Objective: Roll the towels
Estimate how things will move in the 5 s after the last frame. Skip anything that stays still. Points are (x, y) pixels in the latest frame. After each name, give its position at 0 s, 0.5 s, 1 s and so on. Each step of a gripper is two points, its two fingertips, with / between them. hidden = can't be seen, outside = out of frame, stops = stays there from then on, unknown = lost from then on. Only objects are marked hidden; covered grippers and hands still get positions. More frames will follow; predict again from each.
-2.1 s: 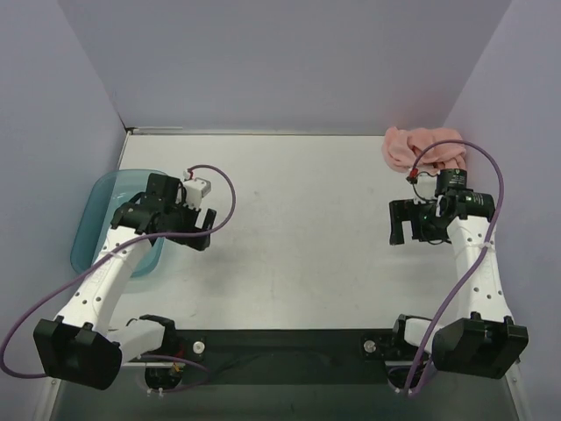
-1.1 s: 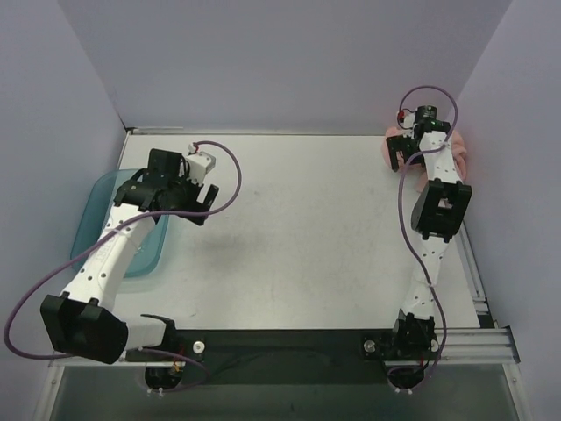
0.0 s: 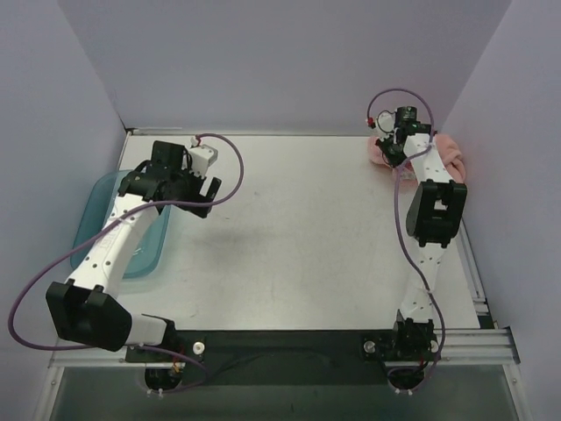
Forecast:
pink towel: (422, 160) (360, 194) (328, 211) (336, 214) (336, 212) (337, 211) (333, 210) (324, 210) (322, 211) (320, 231) (321, 251)
robot's left gripper: (184, 194)/(210, 208) (177, 191)/(204, 200) (199, 200)/(220, 216) (270, 215)/(275, 236) (286, 206)/(291, 229) (280, 212)/(282, 219) (264, 204)/(264, 204) (213, 208)/(213, 208) (216, 210)/(216, 210) (214, 213)/(214, 213) (207, 221)/(207, 221)
robot's right gripper: (391, 165)/(394, 163) (311, 186)/(314, 185) (290, 188)/(312, 190) (383, 187)/(402, 191) (380, 206)/(399, 212) (388, 220)/(392, 222) (397, 239)/(399, 240) (402, 245)/(413, 244) (382, 195)/(401, 200) (385, 239)/(388, 240) (416, 216)/(438, 218)

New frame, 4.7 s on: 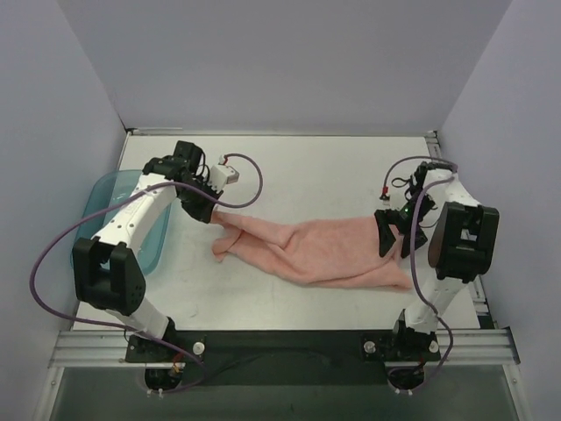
pink towel: (319, 251) (322, 252) (322, 252) (322, 252) (321, 250) (319, 216) (316, 215) (312, 258) (315, 252) (318, 226) (318, 227)
robot's left gripper: (208, 219)/(208, 219) (210, 218)/(210, 218) (212, 218)/(212, 218) (211, 218)/(211, 218) (205, 214)/(205, 214) (189, 173)/(189, 173) (163, 195)/(163, 195) (152, 210)/(152, 210) (197, 209)/(197, 209) (212, 179)/(215, 180) (198, 167)/(210, 174)
robot's right gripper: (381, 255)/(402, 256) (418, 208)/(434, 210) (411, 216)/(424, 220) (410, 218)/(419, 220) (415, 212)/(417, 212) (450, 161)/(453, 162) (473, 186)/(476, 187) (477, 188)/(480, 189) (428, 196)/(430, 197) (418, 181)/(433, 184) (419, 180)/(445, 181)

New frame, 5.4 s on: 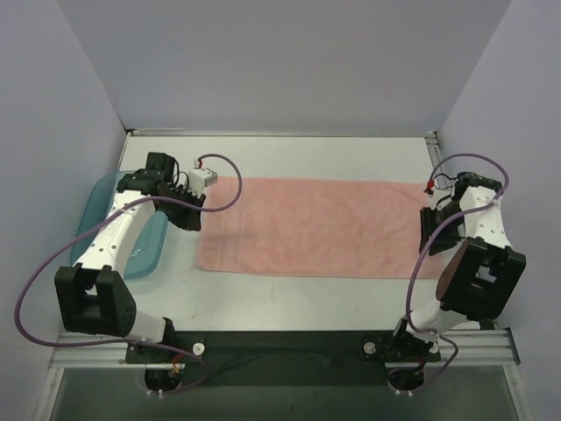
pink towel: (318, 227) (318, 227) (318, 227) (318, 227) (318, 227) (318, 227) (318, 228) (316, 231) (313, 234) stops
robot's left gripper: (199, 226)/(200, 227) (201, 242)/(201, 242) (201, 244)/(201, 244) (200, 244)/(200, 244) (201, 245)/(201, 245) (205, 253)/(205, 253) (201, 264)/(201, 264) (196, 266)/(196, 266) (190, 270)/(190, 270) (187, 243)/(198, 250) (206, 181)/(221, 189)
robot's right gripper: (421, 251)/(430, 252) (429, 266)/(432, 267) (435, 271)/(438, 271) (440, 271)/(443, 272) (436, 276)/(439, 277) (436, 277)/(439, 277) (437, 277)/(440, 278) (442, 282)/(444, 282) (438, 287)/(440, 287) (427, 246)/(441, 245) (428, 190)/(438, 190)

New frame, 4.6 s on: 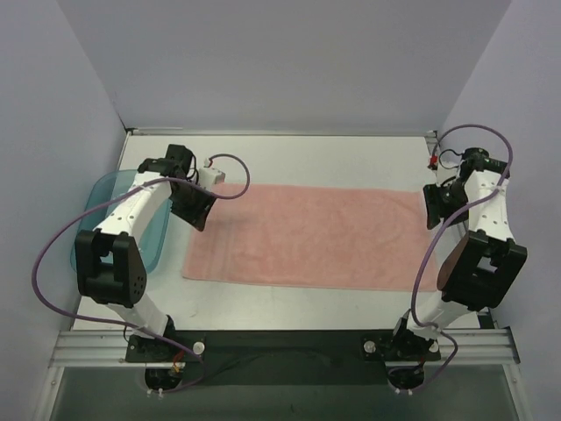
robot's left gripper: (192, 222)/(203, 229) (207, 178)/(223, 185) (210, 174)/(226, 181) (207, 175)/(223, 181) (204, 180)/(218, 185) (200, 177)/(211, 182) stops
robot's right gripper: (429, 227)/(443, 226) (424, 192)/(435, 193) (419, 193)/(428, 193) (414, 193)/(421, 193) stops

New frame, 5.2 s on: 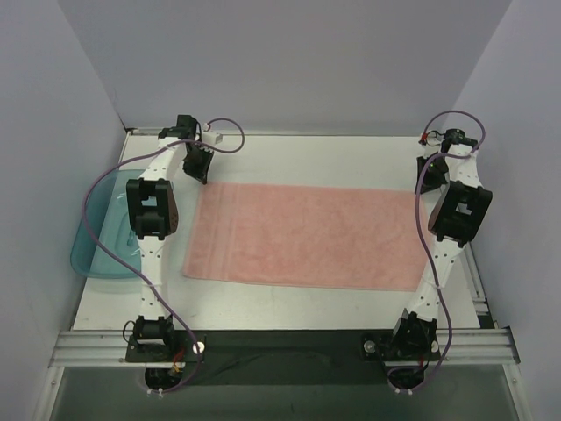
pink towel: (309, 237) (309, 234) (312, 230) (312, 246) (312, 245) (314, 239) (315, 240) (314, 244) (314, 244) (315, 246) (316, 251)
robot's left gripper: (205, 183)/(206, 183) (205, 178)/(205, 178) (198, 173)/(198, 173) (187, 220)/(187, 220) (198, 227)/(198, 227) (196, 217)/(196, 217) (187, 209)/(187, 209) (189, 241)/(189, 241) (189, 239)/(189, 239) (186, 225)/(186, 225) (190, 267)/(190, 267)
robot's right gripper: (415, 193)/(418, 193) (416, 188)/(418, 188) (431, 177)/(434, 177) (433, 228)/(436, 228) (423, 230)/(425, 230) (427, 221)/(430, 221) (443, 225)/(446, 225) (431, 245)/(434, 245) (430, 247)/(433, 247) (438, 241)/(441, 241) (438, 242)/(441, 243)

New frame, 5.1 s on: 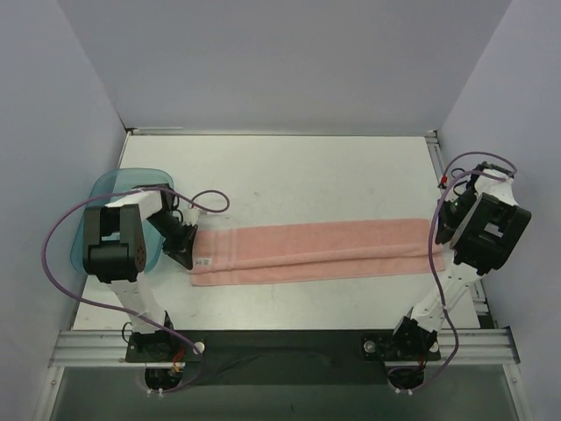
pink towel: (316, 252) (316, 251) (317, 242) (317, 243) (317, 248) (316, 246) (316, 245) (313, 249) (313, 249) (313, 245) (315, 236)
robot's left gripper: (190, 267)/(190, 267) (191, 262)/(191, 262) (193, 236)/(193, 236) (189, 221)/(189, 221) (192, 257)/(192, 257) (192, 250)/(192, 250) (190, 244)/(190, 244) (180, 251)/(188, 256) (197, 242)/(204, 247) (204, 246)/(210, 249) (206, 233)/(219, 238)
robot's right gripper: (438, 243)/(440, 243) (437, 245)/(440, 245) (437, 245)/(440, 245) (441, 243)/(444, 244) (440, 248)/(443, 248) (438, 249)/(441, 250) (438, 252)/(441, 252) (448, 258)/(458, 257) (431, 250)/(440, 250) (424, 246)/(433, 247) (435, 236)/(451, 238)

